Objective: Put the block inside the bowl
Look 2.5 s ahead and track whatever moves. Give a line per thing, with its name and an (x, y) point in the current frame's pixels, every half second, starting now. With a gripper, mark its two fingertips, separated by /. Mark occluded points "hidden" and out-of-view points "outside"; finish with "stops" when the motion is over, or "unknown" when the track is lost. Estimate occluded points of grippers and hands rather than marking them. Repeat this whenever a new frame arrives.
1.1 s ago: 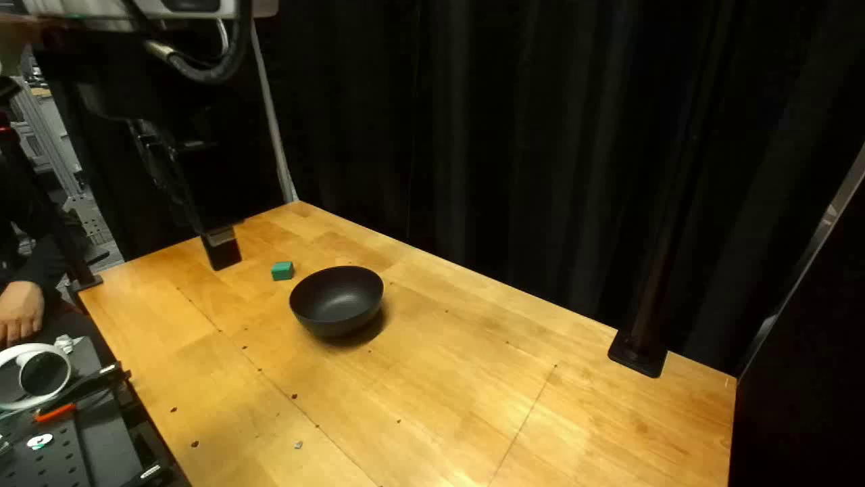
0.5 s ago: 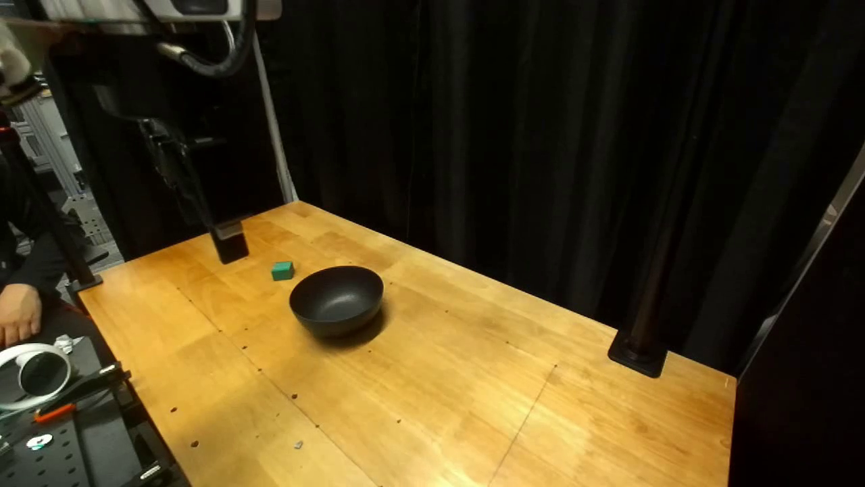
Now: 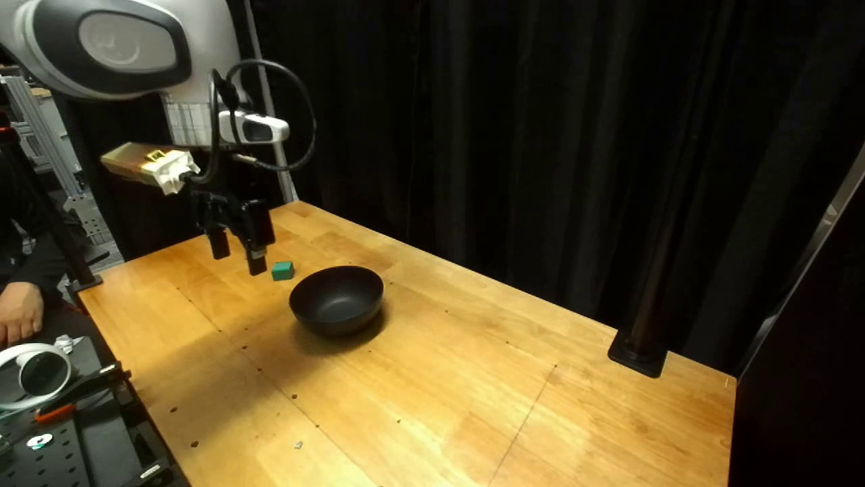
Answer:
green block: (283, 271) (283, 271) (283, 271) (283, 271) (302, 264) (332, 254)
gripper: (260, 273)/(225, 259) (276, 280)/(244, 269) (291, 280)/(263, 269) (299, 281)/(272, 271) (296, 280)/(280, 273) (336, 258)/(321, 253)

